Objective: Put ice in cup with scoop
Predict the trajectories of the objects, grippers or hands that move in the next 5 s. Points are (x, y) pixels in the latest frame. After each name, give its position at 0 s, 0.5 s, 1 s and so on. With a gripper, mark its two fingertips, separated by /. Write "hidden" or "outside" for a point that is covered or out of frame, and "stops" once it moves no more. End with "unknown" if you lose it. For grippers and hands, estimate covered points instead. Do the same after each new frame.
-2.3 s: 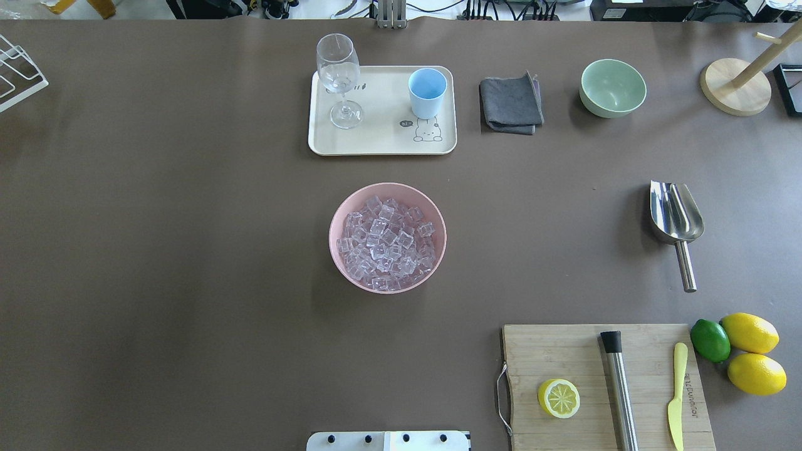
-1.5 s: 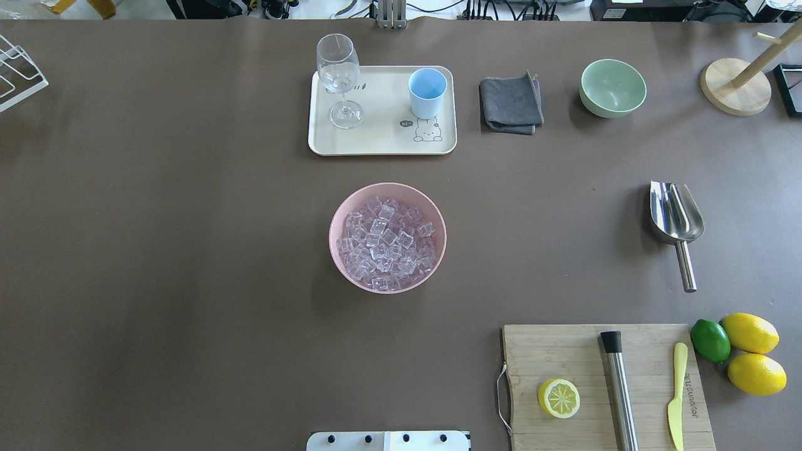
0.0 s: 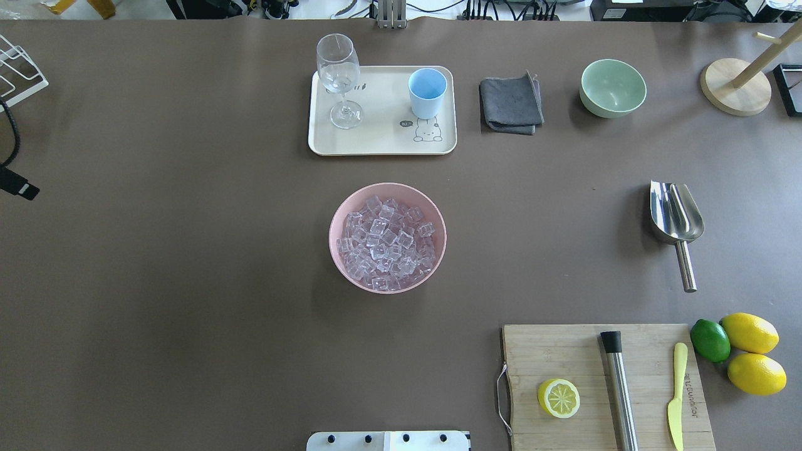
metal scoop: (678, 225) (678, 225) (678, 225) (678, 225) (678, 225) (678, 225) (679, 224) (685, 211) (682, 187) (650, 151) (624, 152)
robot's left gripper: outside/(35, 192) (114, 188)/(139, 218) (199, 227)/(212, 266) (230, 241)/(237, 282) (268, 244)/(268, 288) (284, 247)/(278, 294) (297, 240)/(291, 286) (316, 233)/(312, 276) (326, 226)/(323, 268) stops
robot's right gripper: outside (767, 200)/outside (708, 209)/(756, 222) (671, 239)/(718, 248) (651, 267)/(697, 273) (656, 277)/(703, 282) (664, 281)/(701, 284) (675, 280)/(686, 281) (677, 252)/(689, 253) (666, 214)/(677, 209) (682, 205)/(688, 195)

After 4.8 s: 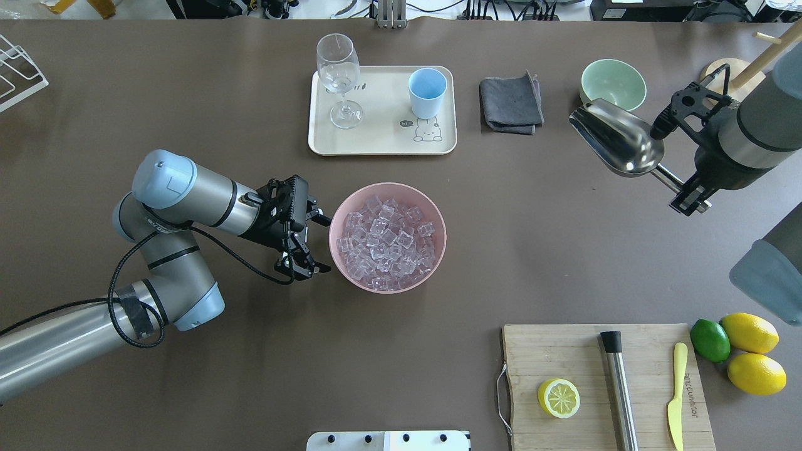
metal scoop: (629, 148) (615, 161) (600, 174) (566, 182) (526, 186) (505, 187) (483, 200) (477, 216) (479, 217) (476, 216) (466, 213)
robot's right gripper: (673, 209)/(681, 200) (701, 196)/(702, 184) (692, 188)/(688, 175) (651, 171)/(645, 159) (606, 171)/(601, 160) (581, 170)/(577, 159) (550, 198)/(547, 186) (551, 210)/(549, 198) (555, 208)/(553, 195) (553, 205)/(551, 193) (541, 202)/(540, 190)

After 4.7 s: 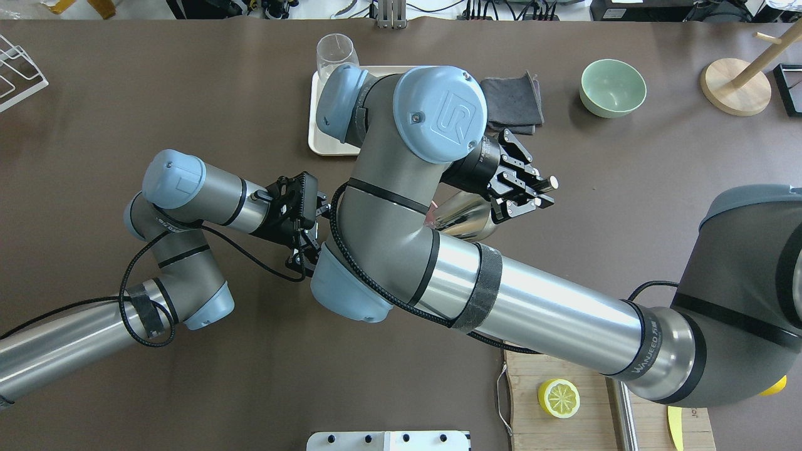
metal scoop: (474, 215) (461, 212) (449, 213) (438, 217) (429, 218) (420, 221) (412, 224) (407, 225) (410, 225) (412, 224) (416, 212)
clear ice cubes: hidden hidden hidden hidden hidden hidden hidden (375, 225) (380, 223) (384, 221) (391, 206)
robot's right gripper: (549, 204)/(548, 192) (535, 202)/(534, 190) (518, 204)/(517, 192) (505, 209)/(505, 198) (496, 213)/(496, 201) (482, 216)/(483, 204) (470, 224)/(471, 212) (464, 232)/(466, 221) (474, 236)/(476, 225) (483, 240)/(485, 228) (482, 240)/(485, 229)

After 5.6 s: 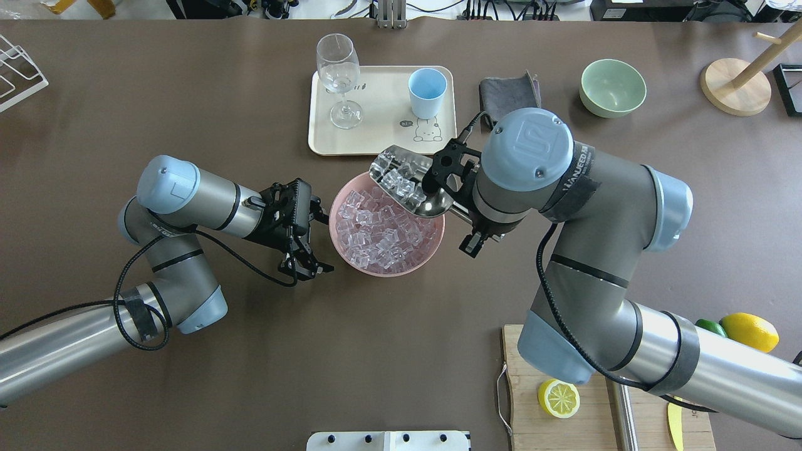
metal scoop: (421, 188) (449, 161) (477, 135) (489, 112) (485, 94) hidden hidden hidden (461, 88) (478, 77) (503, 62)
clear ice cubes: (400, 177) (430, 153) (461, 129) (476, 107) (471, 91) hidden hidden hidden (425, 90) stops
robot's left gripper: (333, 226)/(329, 269) (318, 218)/(315, 261) (290, 199)/(290, 241) (251, 180)/(261, 220) (188, 153)/(210, 193) (142, 148)/(167, 188) (18, 150)/(55, 183) outside outside outside outside
robot's right gripper: (478, 239)/(484, 230) (487, 201)/(495, 192) (514, 189)/(523, 181) (532, 174)/(541, 167) (527, 146)/(536, 139) (515, 136)/(524, 130) (509, 132)/(518, 125) (513, 133)/(522, 126) (512, 128)/(521, 122) (509, 119)/(518, 112) (544, 102)/(554, 95)

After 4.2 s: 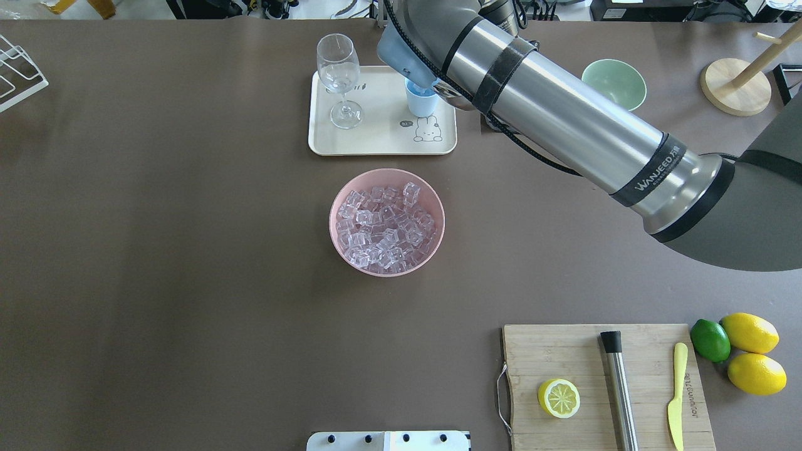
metal scoop: (461, 88) (486, 72) (516, 63) (587, 99) (658, 134) (702, 167) (708, 194) (702, 202) stops
robot's right gripper: (510, 125)/(520, 118) (512, 116)/(521, 109) (568, 99)/(578, 93) (631, 141)/(642, 137) (685, 198)/(697, 198) (703, 230)/(715, 231) (708, 250)/(719, 251) (702, 258)/(713, 259) (693, 259)/(716, 259) (683, 232)/(731, 232) (792, 172)/outside

